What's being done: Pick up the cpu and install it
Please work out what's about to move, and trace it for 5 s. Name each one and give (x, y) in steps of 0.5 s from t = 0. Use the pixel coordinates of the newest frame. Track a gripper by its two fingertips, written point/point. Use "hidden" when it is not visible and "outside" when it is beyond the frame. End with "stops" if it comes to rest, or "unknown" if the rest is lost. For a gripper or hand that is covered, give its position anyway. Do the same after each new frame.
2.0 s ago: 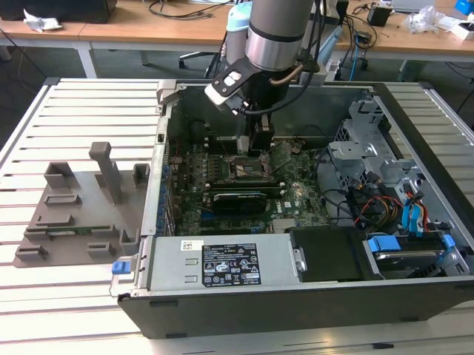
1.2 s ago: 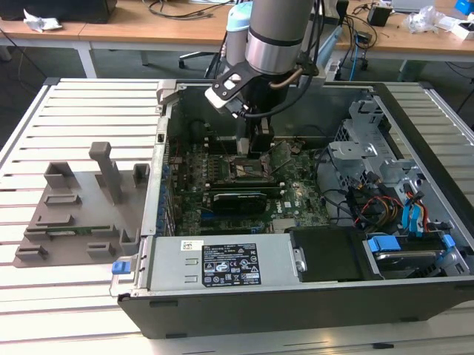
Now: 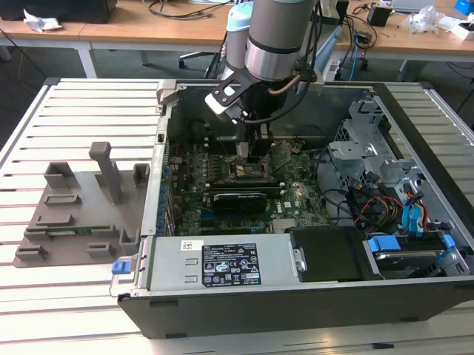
square silver CPU: (250, 152) (250, 153) (250, 154) (250, 155) (250, 156) (250, 157) (250, 158) (250, 160) (250, 162) (250, 164) (250, 167)
gripper: (251, 162)/(249, 145) (251, 163)/(249, 147) (251, 165)/(249, 148) (251, 165)/(249, 148) (251, 166)/(248, 149) (251, 168)/(248, 152) (250, 169)/(248, 153) (250, 170)/(248, 154) (250, 171)/(247, 155) (249, 174)/(247, 158) (249, 176)/(247, 160)

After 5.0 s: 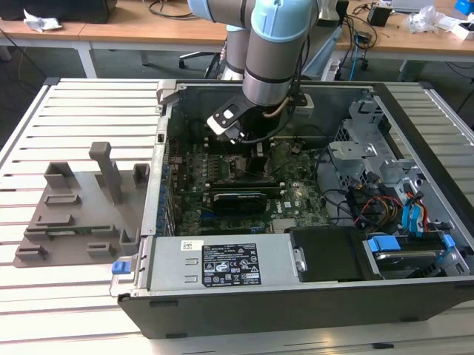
gripper: (249, 176)/(247, 160) (249, 176)/(248, 161) (250, 176)/(248, 160) (250, 177)/(247, 159) (249, 177)/(246, 159) (249, 174)/(247, 156) (248, 171)/(247, 158) (247, 167)/(246, 163) (246, 166)/(246, 166) (247, 168)/(247, 168) (251, 167)/(251, 166)

